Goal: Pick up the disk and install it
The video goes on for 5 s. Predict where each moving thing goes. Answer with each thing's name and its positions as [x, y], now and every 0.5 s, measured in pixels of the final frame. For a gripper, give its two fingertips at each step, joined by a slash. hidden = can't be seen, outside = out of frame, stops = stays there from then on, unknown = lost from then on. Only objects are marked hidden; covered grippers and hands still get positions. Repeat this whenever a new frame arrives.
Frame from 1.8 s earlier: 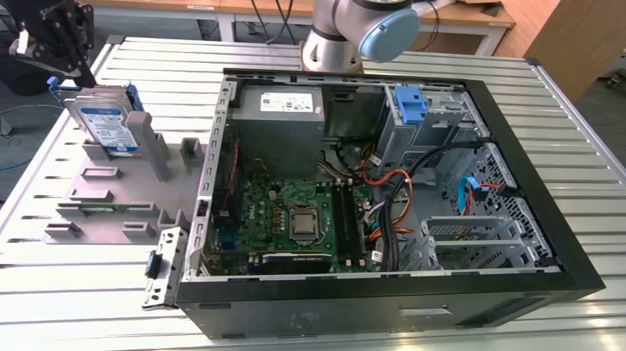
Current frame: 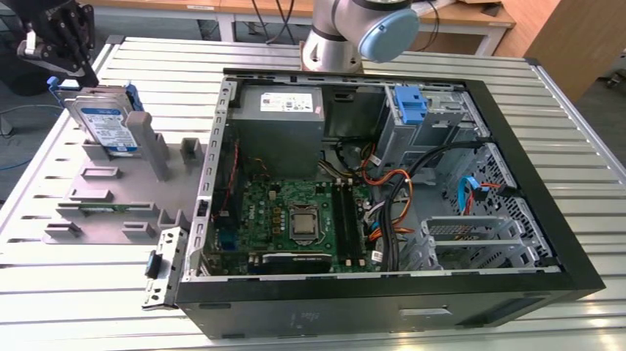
black robot gripper: [89, 86]/[92, 83] [89, 86]/[92, 83] [89, 86]/[92, 83] [89, 86]/[92, 83] [88, 87]/[93, 81] [84, 91]/[95, 77] [83, 93]/[96, 74] stops

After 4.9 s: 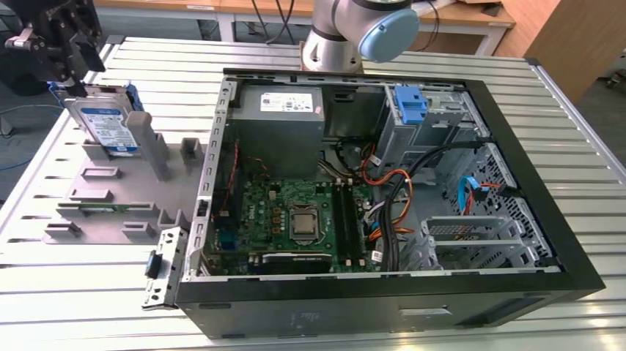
black robot gripper: [80, 96]/[99, 70] [83, 99]/[100, 74] [85, 102]/[102, 77] [88, 106]/[103, 80] [89, 108]/[104, 82] [90, 110]/[104, 85] stops

